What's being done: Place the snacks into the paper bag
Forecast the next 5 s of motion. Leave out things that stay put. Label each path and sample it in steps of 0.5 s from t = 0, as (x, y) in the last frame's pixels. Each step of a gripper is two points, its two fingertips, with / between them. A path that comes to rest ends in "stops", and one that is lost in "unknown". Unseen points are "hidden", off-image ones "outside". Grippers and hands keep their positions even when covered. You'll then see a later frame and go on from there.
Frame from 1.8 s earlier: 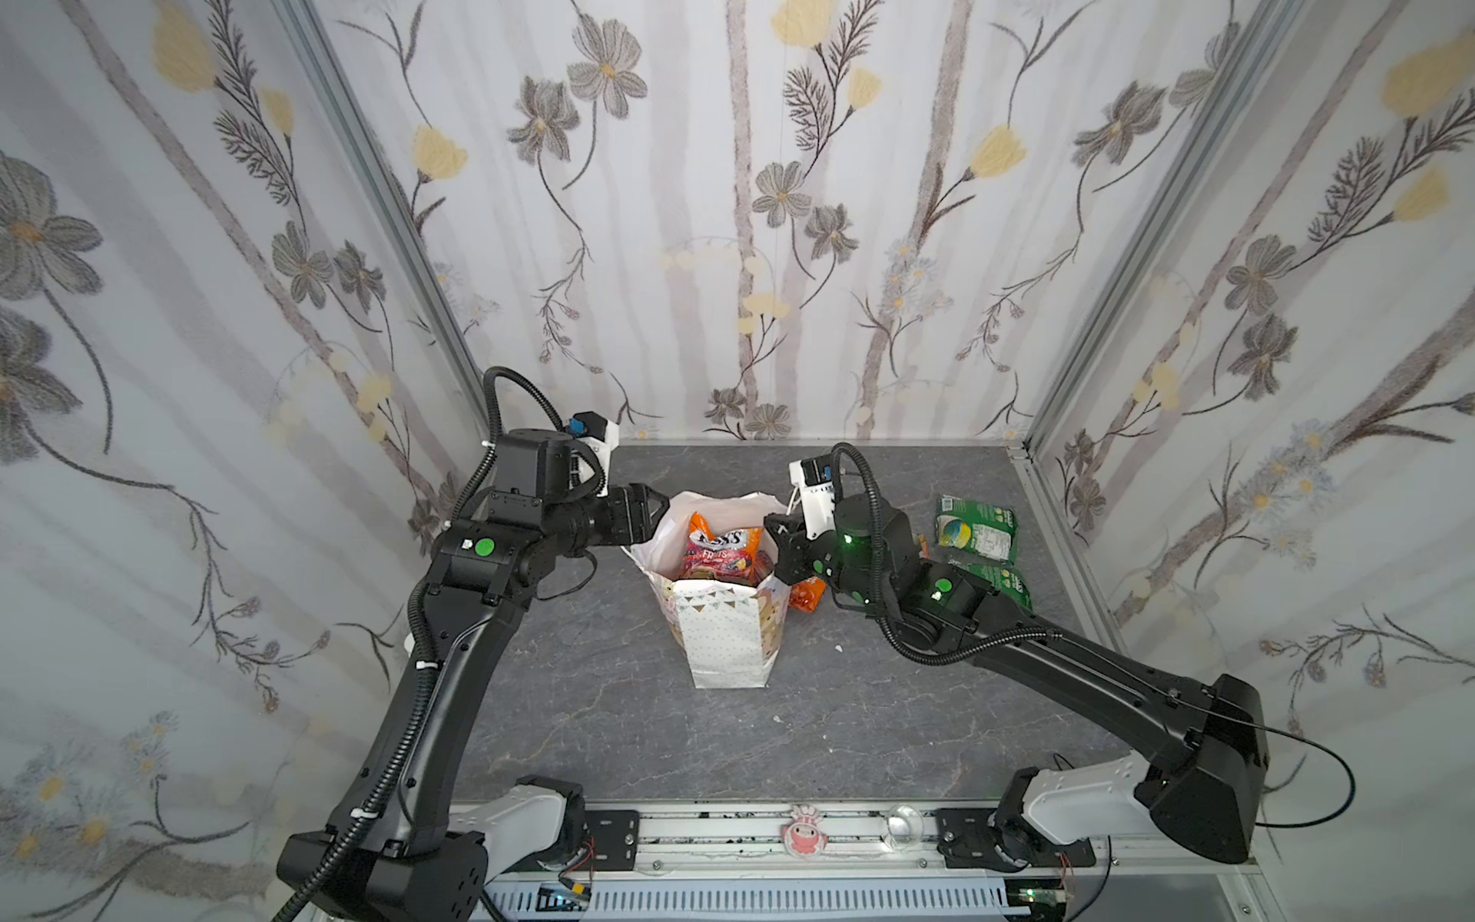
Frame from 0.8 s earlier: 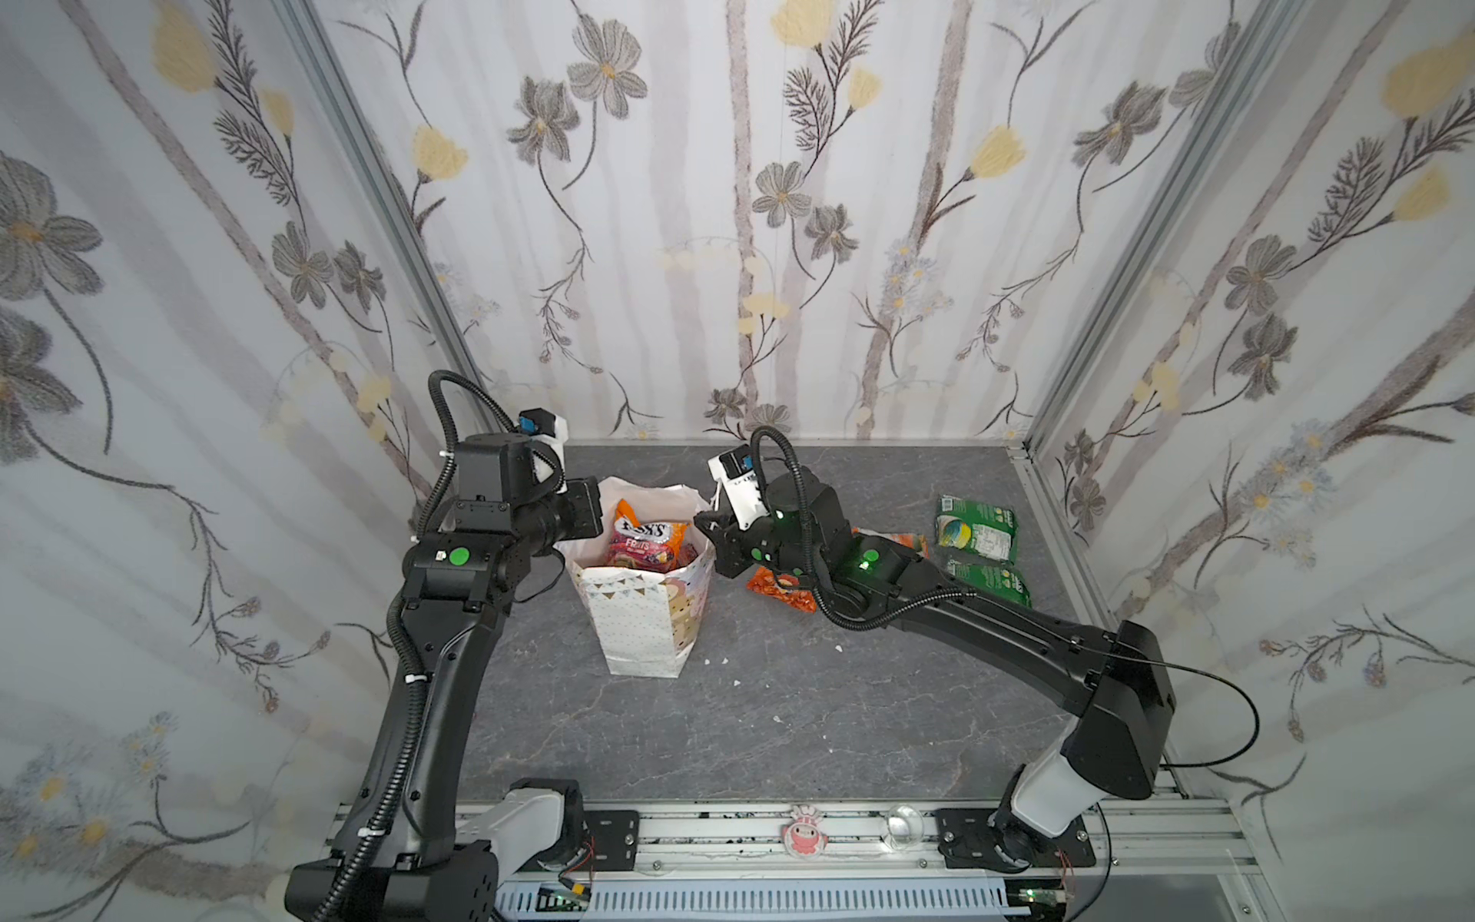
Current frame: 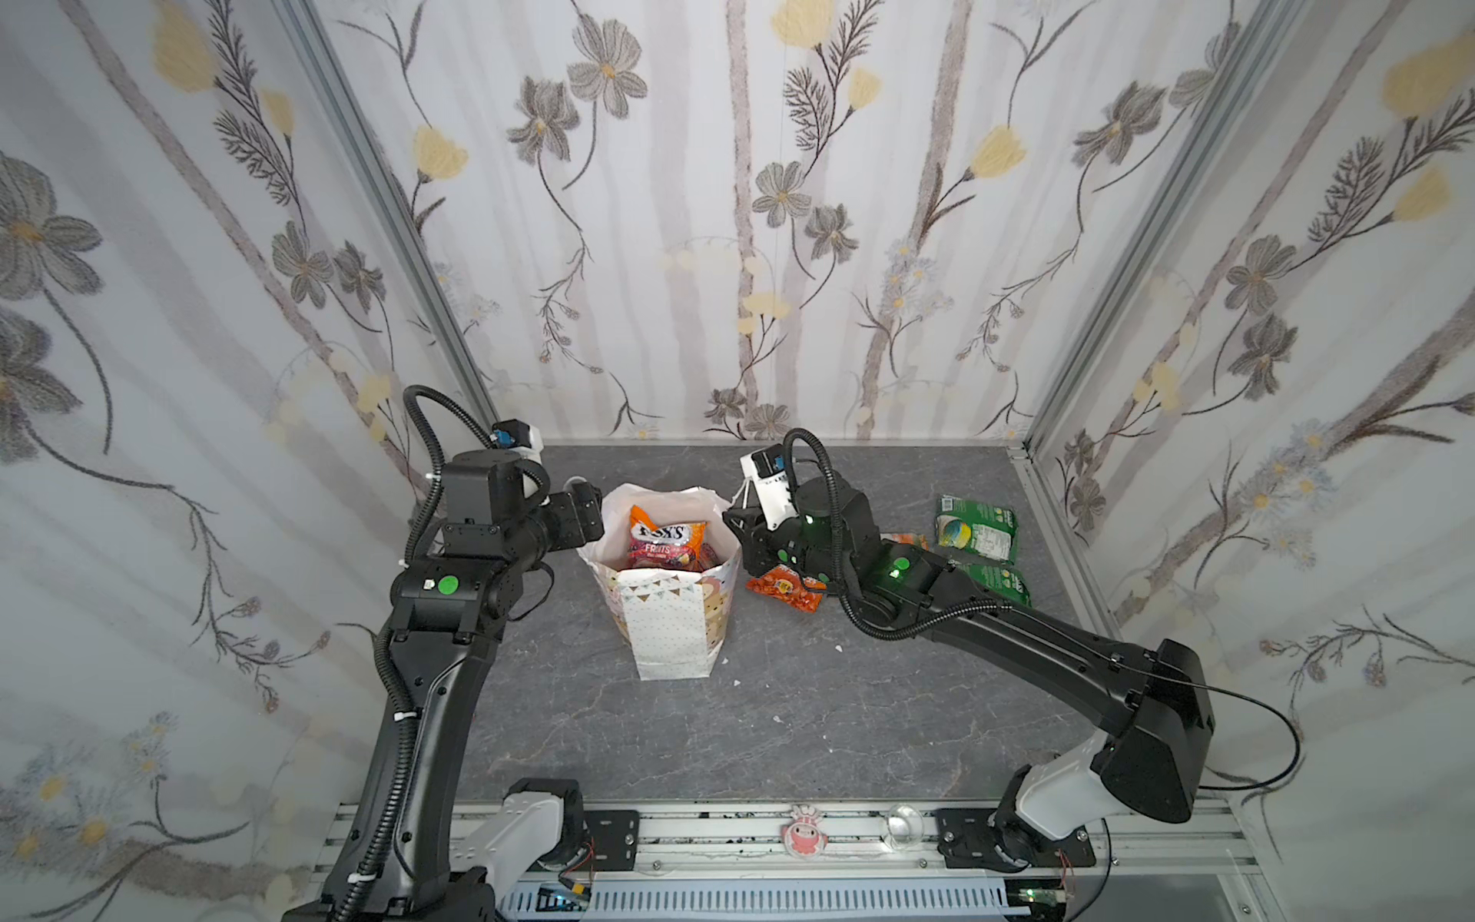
orange snack packet: (797, 569) (797, 569) (797, 569) (797, 569) (797, 569) (797, 569) (793, 567) (792, 566) (798, 563) (817, 545) (826, 516)
robot's left gripper: (541, 503)/(598, 494) (555, 537)/(610, 527) stops
robot's right gripper: (723, 517)/(727, 515) (739, 526)/(764, 513) (810, 566)/(836, 558) (839, 597)/(862, 600) (824, 599)/(844, 605) (814, 595)/(833, 602) (802, 587)/(819, 594) (801, 586)/(811, 590) (815, 589)/(816, 589) (826, 567)/(826, 568) (841, 531)/(842, 531)

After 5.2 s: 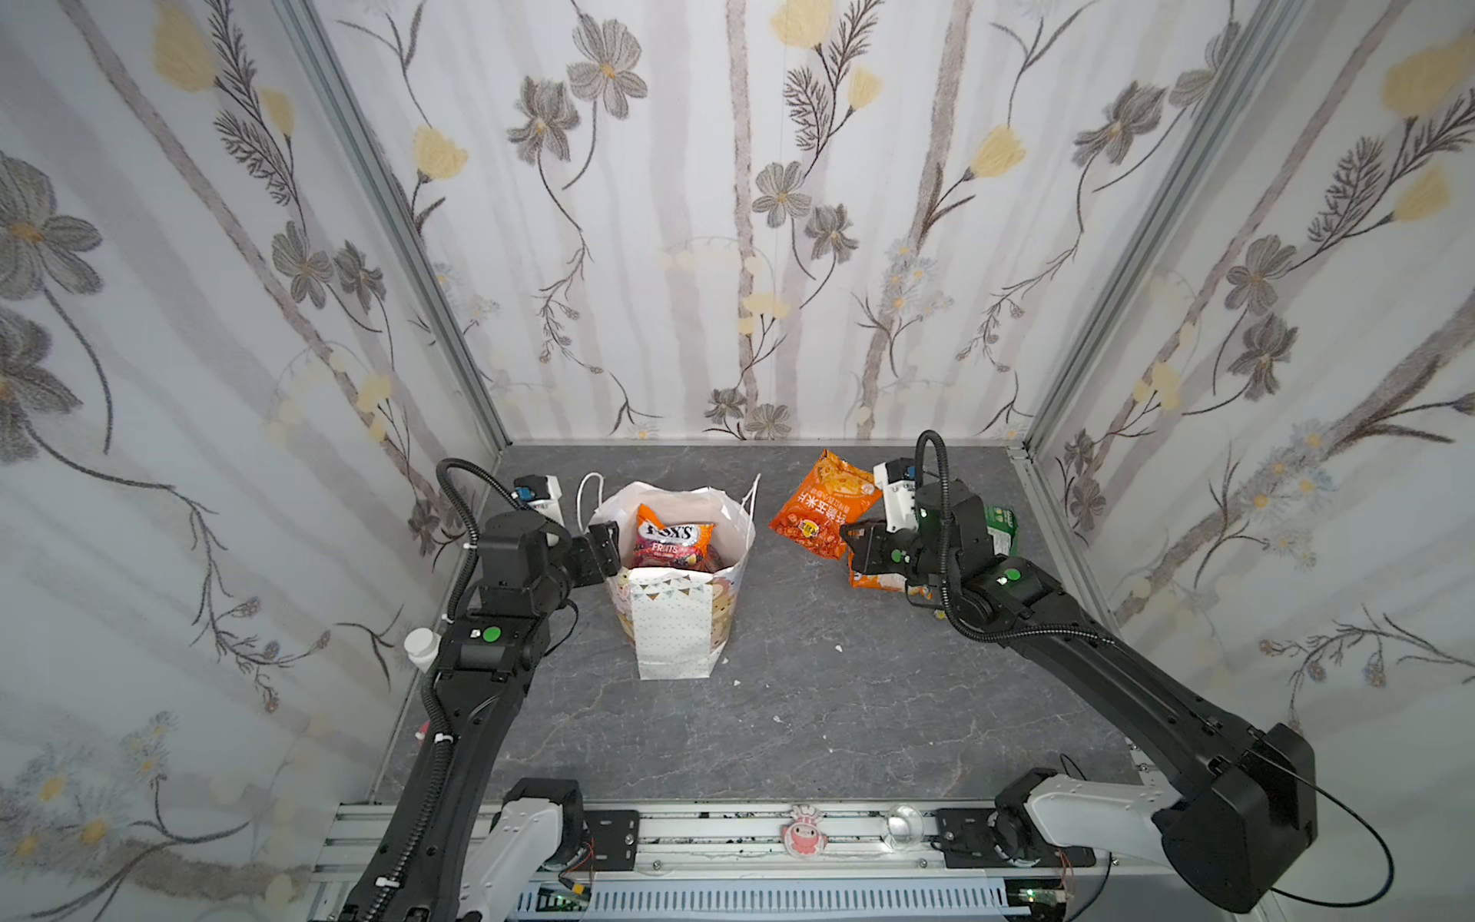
orange snack packet: (827, 507) (815, 477) (803, 447) (767, 446) (696, 489) (680, 512) (669, 531) (666, 540) stops
robot's right gripper: (841, 531)/(841, 531) (846, 510)/(846, 510) (844, 477)/(845, 477) (770, 480)/(771, 480) (719, 513)/(720, 512) (711, 524)/(711, 524) (680, 544)/(705, 522) (675, 515)/(695, 499) (666, 523)/(679, 513) (676, 529)/(681, 525) (654, 488)/(668, 476)

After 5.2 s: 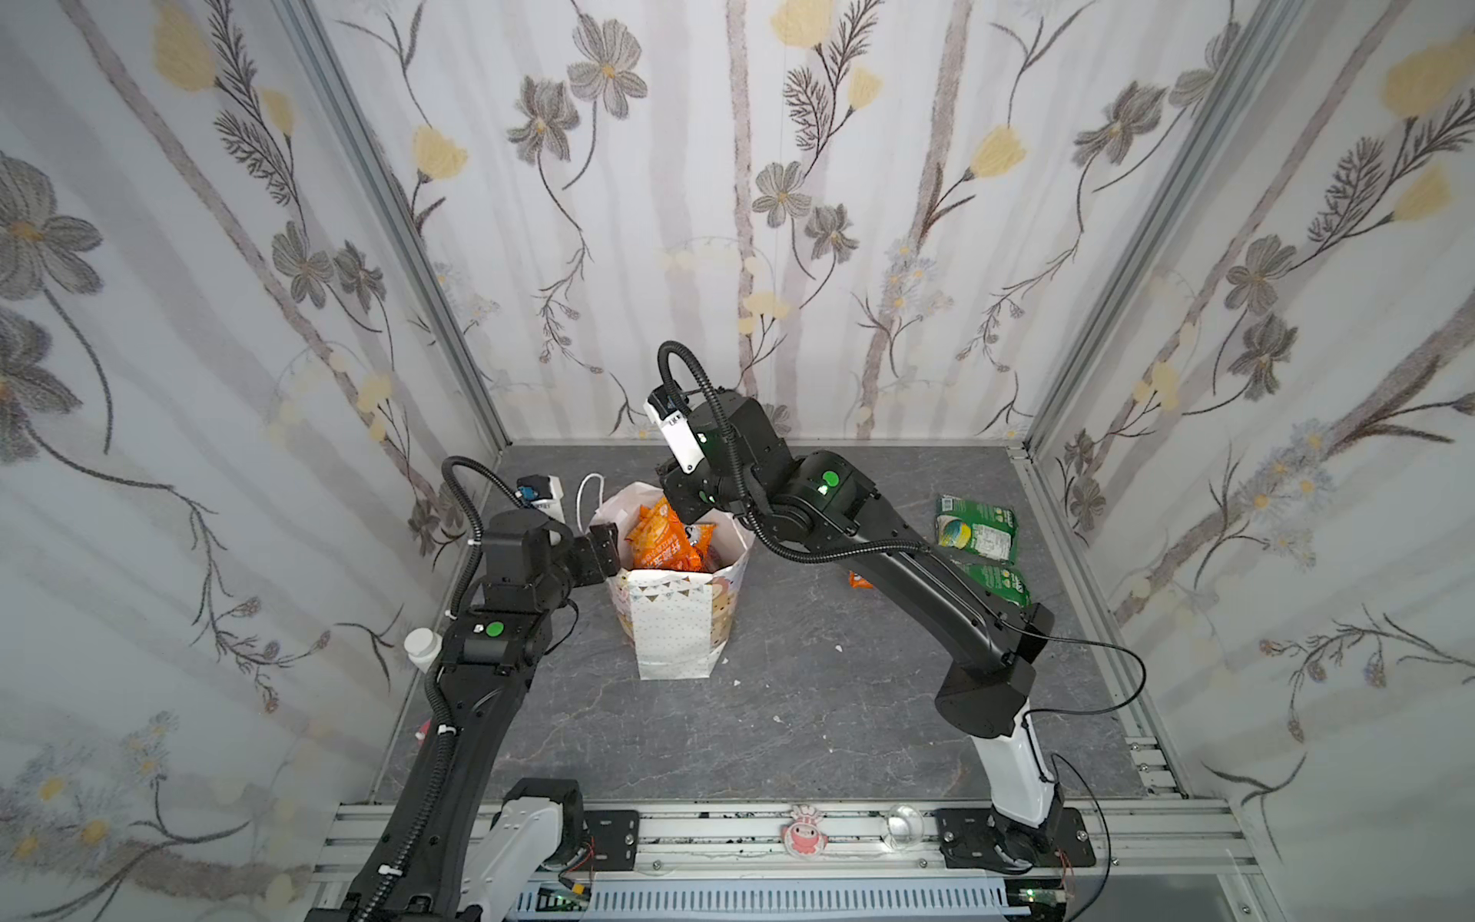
robot's right gripper: (658, 471)/(674, 461) (655, 502)/(667, 492) (660, 506)/(686, 488) (662, 533)/(690, 514) (684, 521)/(684, 521) (679, 527)/(679, 527) (615, 535)/(642, 514) (683, 520)/(699, 509) (662, 535)/(671, 529) (655, 556)/(664, 547) (638, 531)/(654, 516)

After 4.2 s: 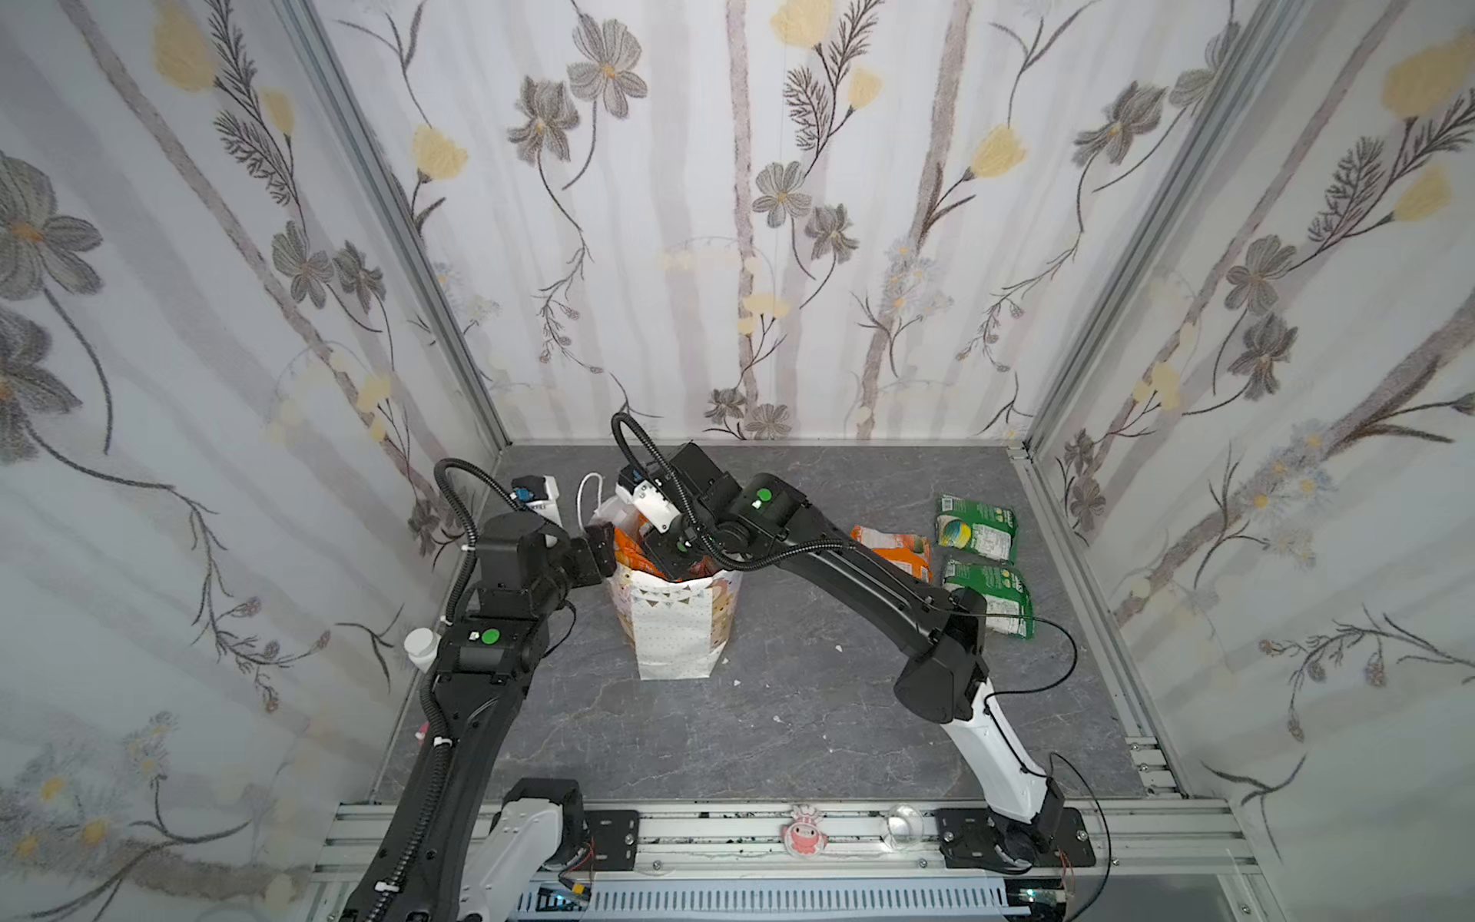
robot's right gripper: (647, 552)/(654, 546) (649, 533)/(665, 519) (643, 534)/(659, 520) (645, 549)/(652, 543) (629, 495)/(644, 481) (833, 511)/(858, 504) (884, 566)/(919, 565) (854, 564)/(889, 559) (830, 543)/(855, 536) (839, 556)/(861, 548) (846, 560)/(860, 555)

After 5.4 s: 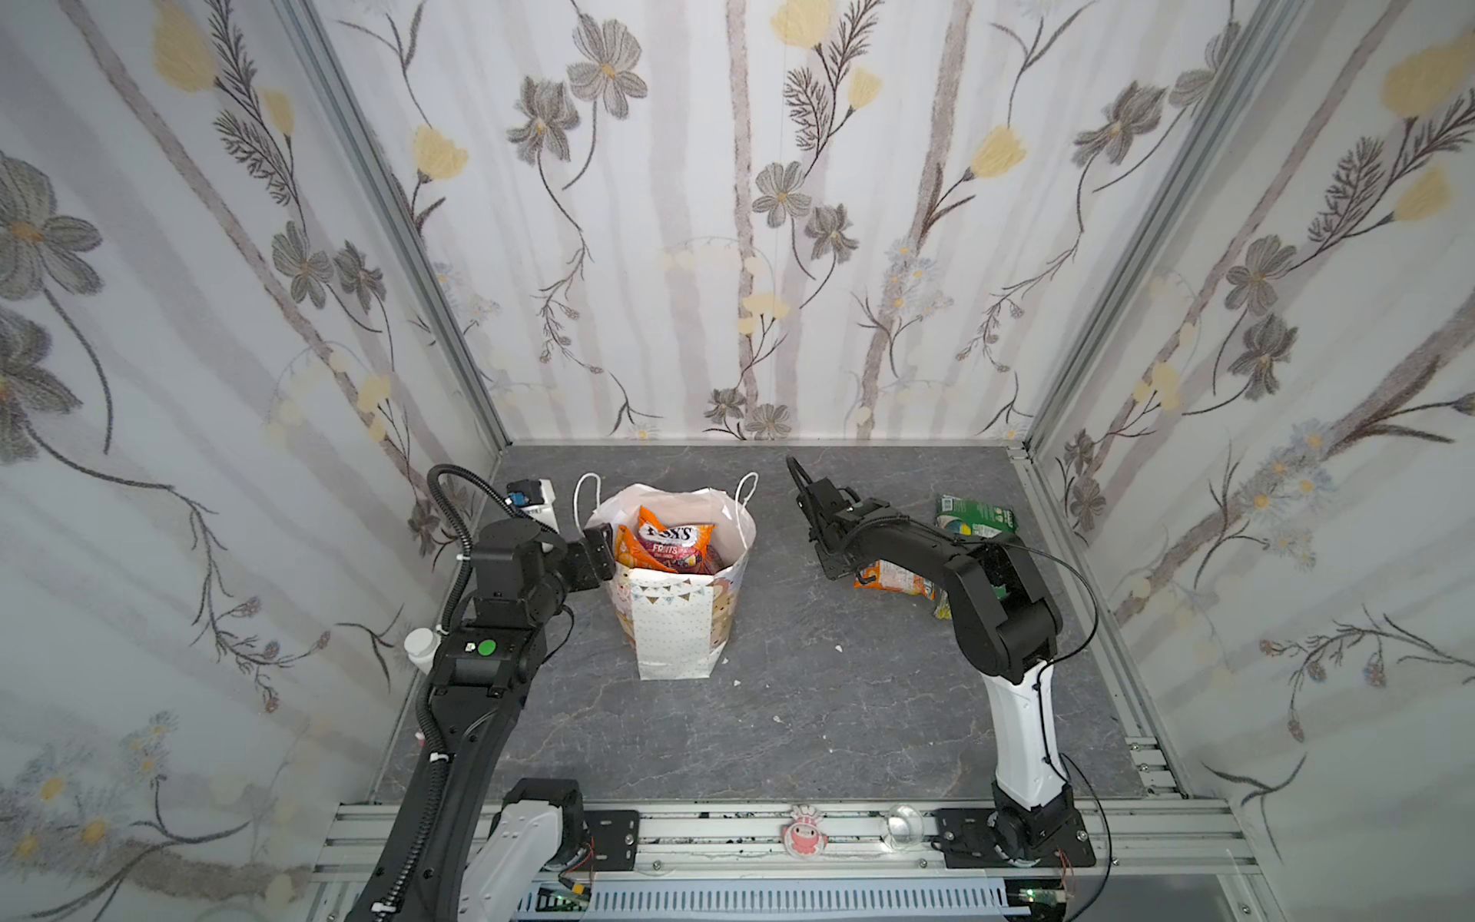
orange and yellow Fox's candy packet: (892, 565) (894, 563) (861, 549) (840, 520) (838, 477) (802, 442) (744, 428) (701, 453) (680, 484) (684, 506) (700, 506)
robot's right gripper: (854, 557)/(855, 557) (855, 553)/(856, 553) (851, 533)/(852, 533) (843, 501)/(844, 501) (840, 450)/(841, 450) (812, 404)/(812, 404) (763, 392)/(764, 391) (702, 432)/(703, 431) (681, 459)/(681, 458) (685, 482)/(685, 482) (712, 474)/(712, 474)

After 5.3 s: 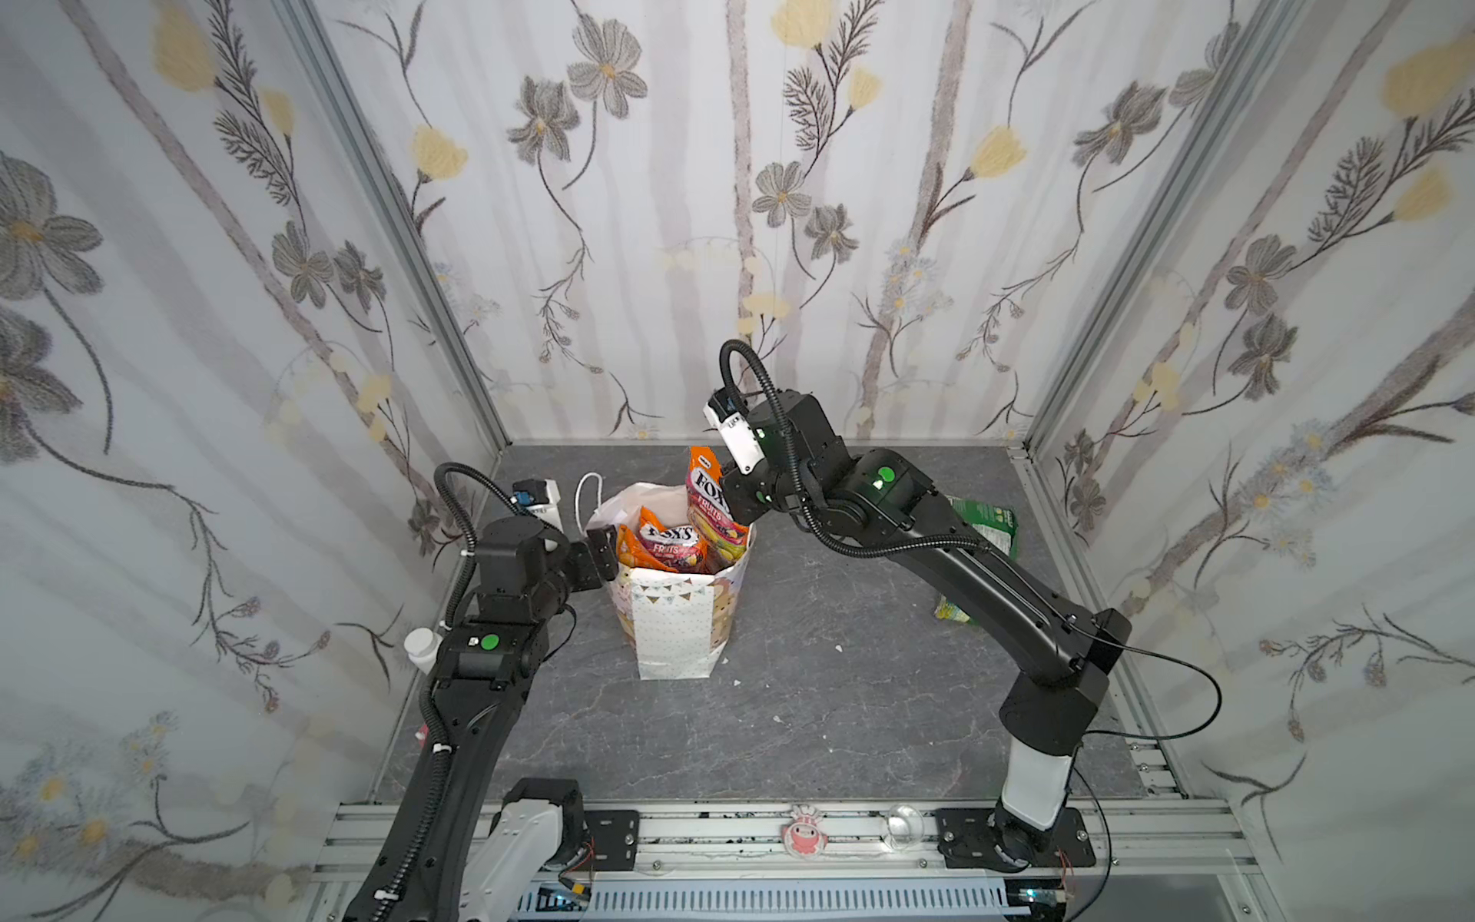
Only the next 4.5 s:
orange and yellow Fox's candy packet: (717, 507) (717, 517) (709, 535) (696, 547) (691, 549) (693, 551) (700, 549) (705, 549) (711, 552) (721, 551)
robot's left gripper: (563, 538)/(611, 530) (563, 539)/(611, 530) (563, 539)/(612, 530) (563, 539)/(611, 530) (552, 511)/(603, 503) (653, 497)/(701, 506) (668, 515)/(704, 520) (682, 544)/(717, 552) (665, 536)/(702, 544) (613, 514)/(663, 516)
robot's right gripper: (725, 471)/(725, 470) (718, 483)/(718, 483) (682, 516)/(689, 510) (672, 506)/(688, 493) (737, 547)/(775, 524) (720, 507)/(723, 506) (737, 513)/(737, 513) (733, 515)/(734, 515) (734, 518)/(735, 517) (736, 522)/(764, 507)

